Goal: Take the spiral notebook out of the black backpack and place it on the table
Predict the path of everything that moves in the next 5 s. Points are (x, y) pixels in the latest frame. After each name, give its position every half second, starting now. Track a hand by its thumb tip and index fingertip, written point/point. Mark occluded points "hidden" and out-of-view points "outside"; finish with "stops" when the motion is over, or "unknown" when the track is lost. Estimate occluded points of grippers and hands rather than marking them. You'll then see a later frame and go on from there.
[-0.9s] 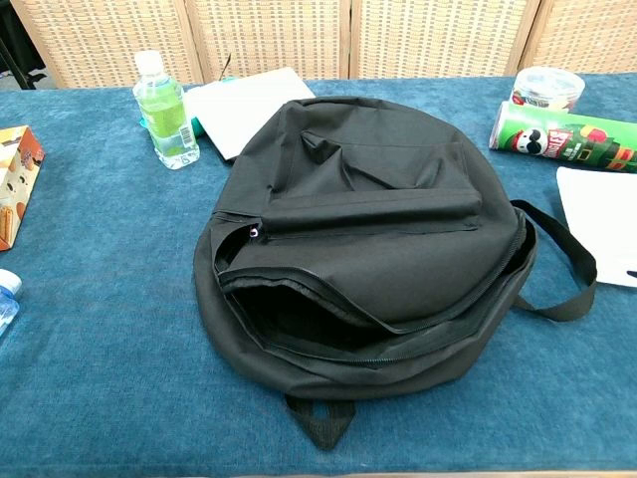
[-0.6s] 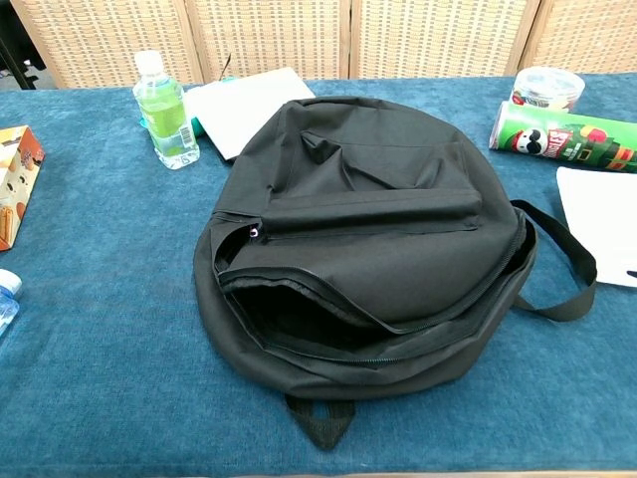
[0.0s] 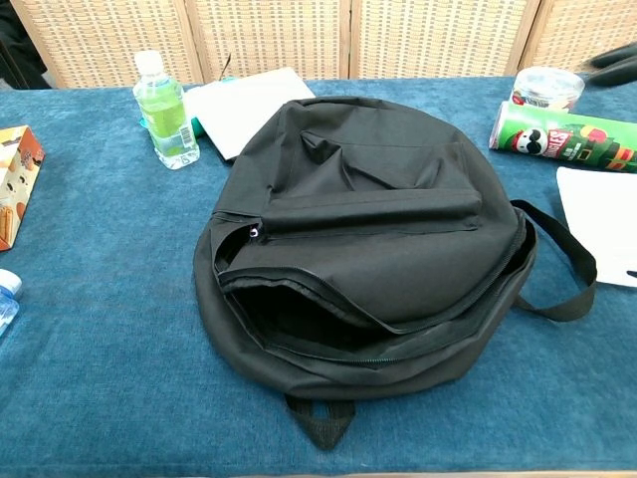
black backpack: (360, 249) (360, 249) (360, 249) (359, 248) (354, 236) (353, 233) (353, 232) (353, 226) (354, 220) stops
left robot hand: outside outside outside outside outside (61, 269)/(133, 101) (174, 306)/(249, 161) (274, 316)/(345, 188) (330, 312)/(398, 196) (356, 305)/(427, 196) (375, 292)/(439, 195)
right robot hand: (635, 224)/(586, 82) (451, 329)/(343, 179) (368, 336)/(262, 199) (329, 243)/(286, 175) (294, 119)/(276, 70) (283, 101)/(265, 56) (282, 98)/(264, 50) (283, 79)/(267, 29) (294, 55)/(282, 7) (313, 47)/(301, 0) (303, 55)/(295, 3)

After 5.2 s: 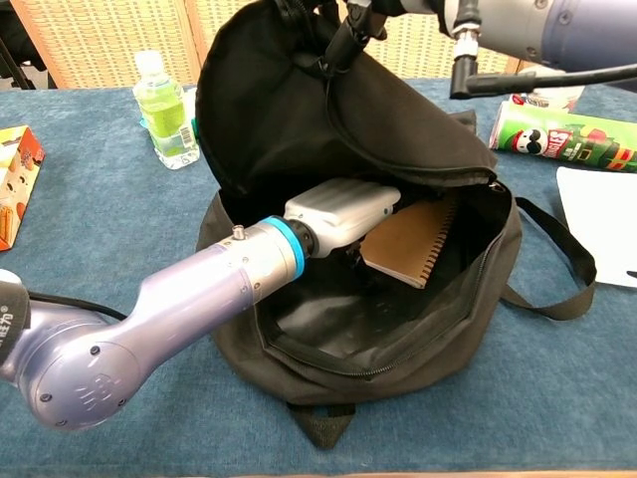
black backpack: (354, 217) (355, 214) (355, 204) (357, 203) (362, 199) (363, 199) (370, 200) (373, 208) (374, 218) (375, 228) (374, 233)
brown spiral notebook: (386, 218) (389, 197) (391, 190) (393, 190) (378, 190) (350, 184) (252, 185) (148, 118) hidden hidden (55, 275)
left robot hand: (381, 288)/(441, 195) (394, 240)/(428, 196) (393, 227)/(421, 206) (396, 214)/(418, 204) (371, 198)/(397, 188) (340, 146)/(369, 123) (220, 84)/(259, 81) outside outside outside outside
right robot hand: (295, 59)/(289, 4) (302, 57)/(297, 3) (306, 41)/(305, 0) (320, 36)/(317, 0) (346, 16)/(345, 0) (358, 2)/(358, 0) (386, 21)/(388, 0) (408, 54)/(414, 12) (422, 98)/(424, 48) (434, 145)/(425, 94) (550, 183)/(476, 96)

